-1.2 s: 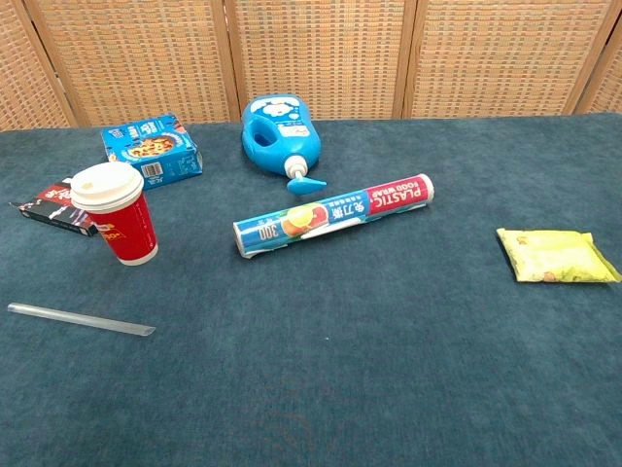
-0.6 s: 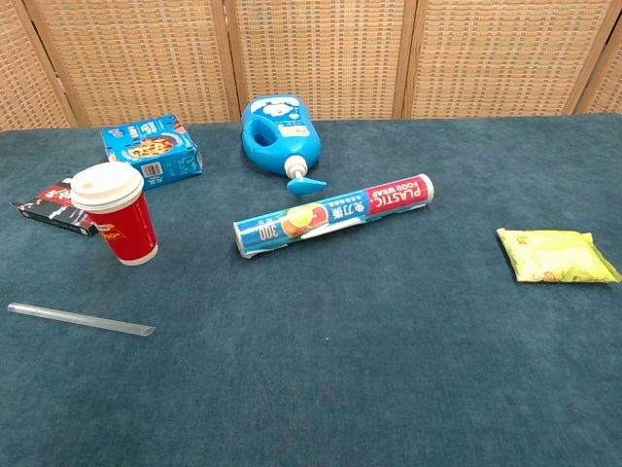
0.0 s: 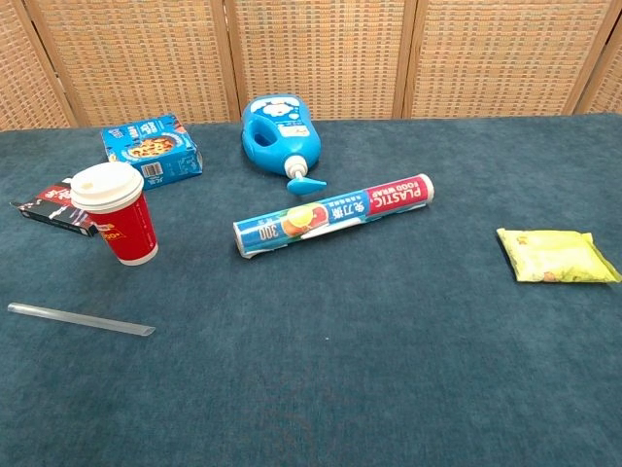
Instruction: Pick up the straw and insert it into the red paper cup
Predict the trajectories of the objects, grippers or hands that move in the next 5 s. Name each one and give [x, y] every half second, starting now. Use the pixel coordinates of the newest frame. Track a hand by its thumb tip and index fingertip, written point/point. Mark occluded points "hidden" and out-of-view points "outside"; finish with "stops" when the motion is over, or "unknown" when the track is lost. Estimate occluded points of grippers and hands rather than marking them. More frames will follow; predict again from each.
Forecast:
clear plastic straw: [82, 319] [82, 319] [82, 319] [82, 319] [80, 320] [74, 320] [45, 291] [10, 191] [9, 130] [20, 114] [35, 113]
five-fingered robot hand: outside [0, 313]/[8, 293] [6, 314]/[27, 293] [12, 318]/[30, 298] [18, 321]/[33, 303] [16, 316]/[24, 303] [10, 310]/[17, 299] outside outside outside [0, 41]/[0, 27]

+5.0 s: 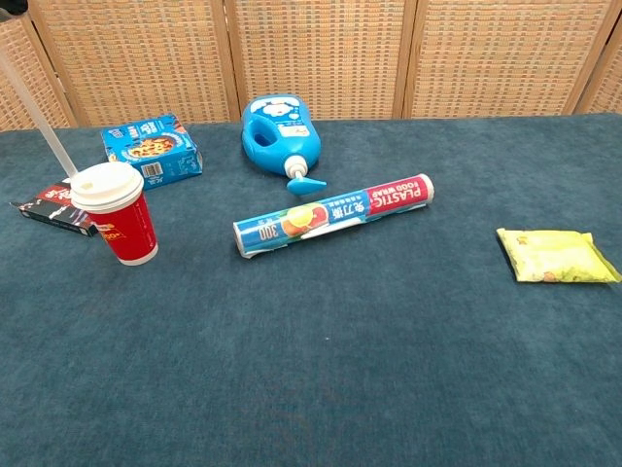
clear plastic straw: [35, 113] [42, 104] [43, 106] [41, 109] [42, 112] [42, 115] [50, 124] [63, 143] [76, 170] [80, 190] [80, 190]
five-fingered robot hand: [0, 41]/[0, 27] [0, 34]/[2, 25] [0, 36]/[2, 26] [0, 38]/[0, 28] [0, 43]/[0, 32] [0, 43]/[1, 33] [6, 52]/[11, 44] [25, 79]/[33, 70] [40, 115]/[91, 105] [22, 104]/[133, 84] [0, 63]/[107, 30]

